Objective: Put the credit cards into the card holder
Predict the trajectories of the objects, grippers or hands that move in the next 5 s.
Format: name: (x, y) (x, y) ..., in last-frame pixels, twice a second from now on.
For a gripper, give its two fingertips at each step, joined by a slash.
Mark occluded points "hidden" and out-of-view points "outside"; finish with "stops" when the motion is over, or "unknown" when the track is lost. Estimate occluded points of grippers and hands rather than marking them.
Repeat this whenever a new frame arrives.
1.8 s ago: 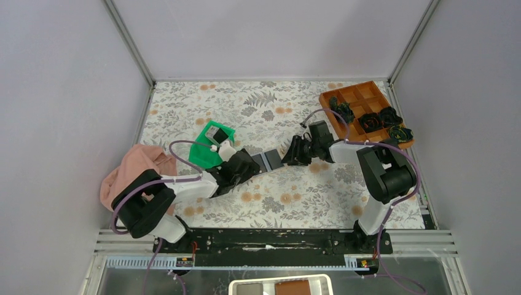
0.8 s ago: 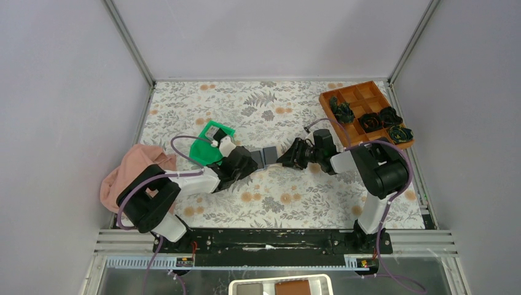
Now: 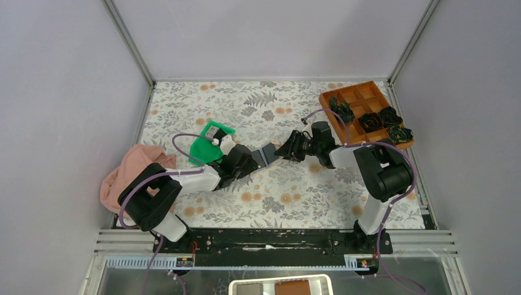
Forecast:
beige card holder: (264, 157) (264, 155) (265, 150) (268, 148) (270, 148) (271, 150) (272, 155) (272, 159) (273, 161) stops
robot's left gripper: (247, 168)/(256, 163) (246, 169)/(257, 162) (238, 171)/(251, 160) (245, 170)/(253, 157) (255, 166)/(260, 156) (256, 162)/(257, 159) (256, 156)/(258, 154) (263, 155)/(265, 152) (270, 156)/(272, 154) (273, 159)/(275, 157) (274, 164)/(276, 162)
robot's right gripper: (275, 153)/(279, 156) (274, 160)/(274, 160) (275, 155)/(275, 155) (278, 150)/(278, 150) (278, 149)/(278, 149) (279, 152)/(279, 152) (280, 161)/(280, 161) (277, 165)/(277, 165) (275, 170)/(275, 170) (274, 171)/(277, 175) (280, 173)/(285, 176)

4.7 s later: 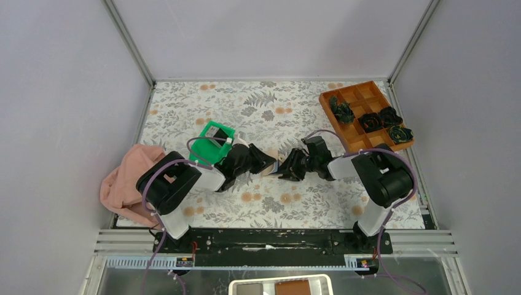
robot's left gripper: (273, 160)/(275, 159) (273, 165)/(275, 163) (270, 163)/(274, 160) (267, 168)/(270, 166) (267, 171)/(270, 169) (269, 171)/(273, 169) (271, 170)/(274, 169) (271, 170)/(274, 169) (270, 171)/(273, 170) (262, 173)/(267, 172) (256, 170)/(266, 168)
robot's right gripper: (275, 172)/(279, 176) (284, 172)/(290, 175) (283, 168)/(290, 169) (282, 166)/(289, 166) (284, 165)/(292, 164) (284, 162)/(292, 162) (281, 159)/(289, 159) (286, 155)/(292, 158) (283, 161)/(290, 165) stops

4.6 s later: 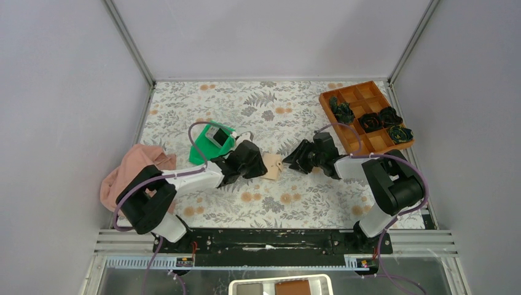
robot's left gripper: (260, 171)/(267, 170) (248, 167)/(259, 163) (245, 165)/(255, 161) (249, 164)/(258, 160) (254, 167)/(262, 164) (256, 167)/(264, 165) stops
robot's right gripper: (284, 160)/(290, 165) (285, 163)/(290, 169) (283, 162)/(288, 168) (281, 162)/(285, 169) (278, 162)/(283, 169) (277, 162)/(281, 169) (275, 161)/(280, 168) (271, 161)/(277, 166) (272, 165)/(279, 170) (271, 161)/(277, 168) (275, 159)/(281, 166)

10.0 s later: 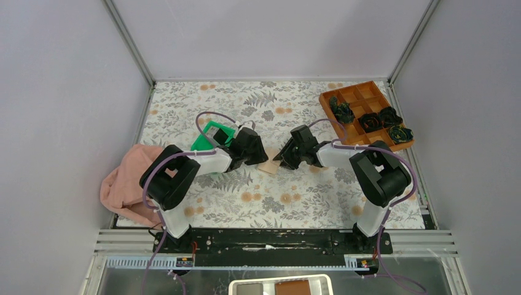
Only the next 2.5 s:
robot's left gripper: (261, 159)/(268, 158) (261, 158)/(267, 156) (261, 156)/(268, 154) (257, 160)/(268, 157) (244, 142)/(264, 136) (224, 134)/(245, 127)
robot's right gripper: (276, 161)/(281, 166) (276, 162)/(280, 165) (272, 156)/(279, 161) (281, 153)/(292, 158) (290, 147)/(310, 150) (307, 143)/(329, 146)

